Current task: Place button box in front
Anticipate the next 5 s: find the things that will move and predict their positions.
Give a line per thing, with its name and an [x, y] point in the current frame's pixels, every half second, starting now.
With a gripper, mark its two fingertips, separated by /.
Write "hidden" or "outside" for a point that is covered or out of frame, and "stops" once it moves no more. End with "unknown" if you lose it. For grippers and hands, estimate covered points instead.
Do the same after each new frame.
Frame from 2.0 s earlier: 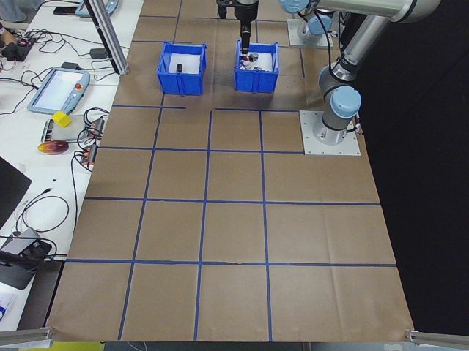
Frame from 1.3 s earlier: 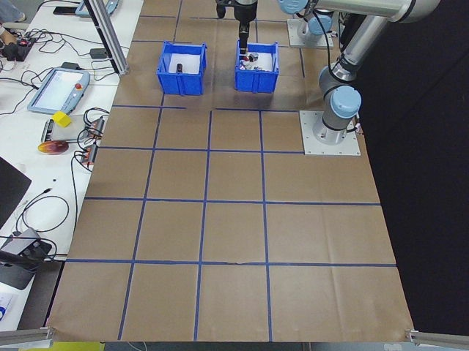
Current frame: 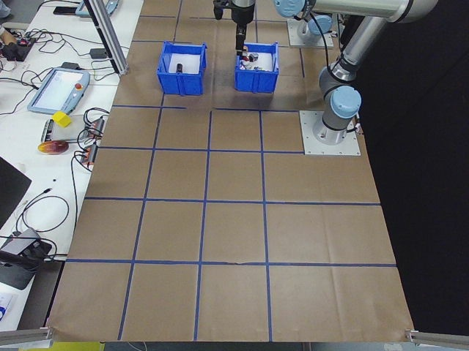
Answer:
blue bin with buttons: [256, 67] [256, 67] [256, 67] [256, 67] [256, 67] [256, 67] [256, 67] [256, 67] [254, 67] [247, 65] [233, 61]
blue bin with black cylinder: [182, 69] [182, 69] [182, 69] [182, 69] [182, 69] [182, 69] [182, 69] [181, 68] [179, 59] [175, 33] [183, 15]
left gripper: outside outside [191, 1]/[207, 6] [185, 11]/[203, 16] [184, 27]/[203, 31] [187, 45]/[206, 48] [190, 58]/[207, 60] [194, 58]/[206, 61] [195, 48]/[203, 51] [190, 20]/[198, 23] outside
right gripper: [239, 56]/[240, 49] [245, 65]/[243, 56] [251, 73]/[246, 64] [263, 69]/[249, 62] [274, 64]/[256, 59] [283, 61]/[264, 58] [287, 60]/[270, 58] [284, 62]/[272, 59] [279, 63]/[271, 60] [274, 62]/[266, 58] [262, 59]/[255, 55]

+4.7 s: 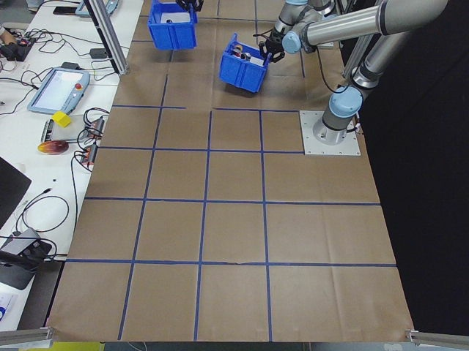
blue bin with buttons: [244, 64] [228, 59] [214, 54] [208, 49] [197, 53] [185, 58] [174, 62] [177, 63] [181, 63] stops
blue bin with black cylinder: [173, 24] [188, 11] [201, 1] [207, 1] [213, 1] [218, 1] [224, 1] [225, 1] [226, 2] [228, 3] [233, 8]
right gripper: [272, 61]/[265, 58] [257, 58]/[249, 53] [244, 54]/[237, 49] [238, 50]/[231, 45] [225, 52]/[217, 48] [211, 56]/[203, 53] [197, 58]/[189, 57] [200, 57]/[192, 56] [202, 56]/[194, 55] [204, 55]/[195, 53] [203, 53]/[187, 49]

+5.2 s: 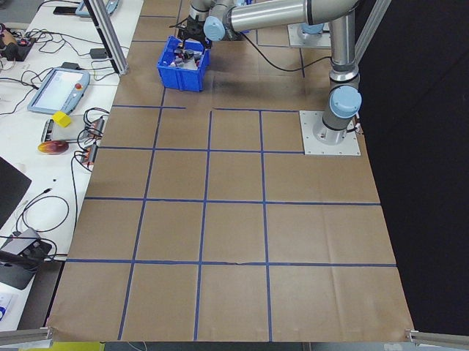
blue bin with black cylinder: [235, 11] [239, 23] [242, 33] [245, 44] [248, 51] [250, 56] [252, 60] stops
left gripper: outside outside outside [262, 37]/[270, 39] [262, 39]/[271, 41] [262, 43]/[273, 45] [261, 47]/[275, 49] [261, 49]/[276, 50] outside outside outside
right gripper: [202, 53]/[183, 47] [204, 47]/[190, 36] [212, 45]/[205, 35] [222, 43]/[221, 34] [227, 44]/[228, 36] [228, 48]/[229, 40] [229, 52]/[230, 44] [229, 54]/[229, 47] [226, 55]/[226, 48] [225, 56]/[226, 49] [231, 58]/[231, 51]

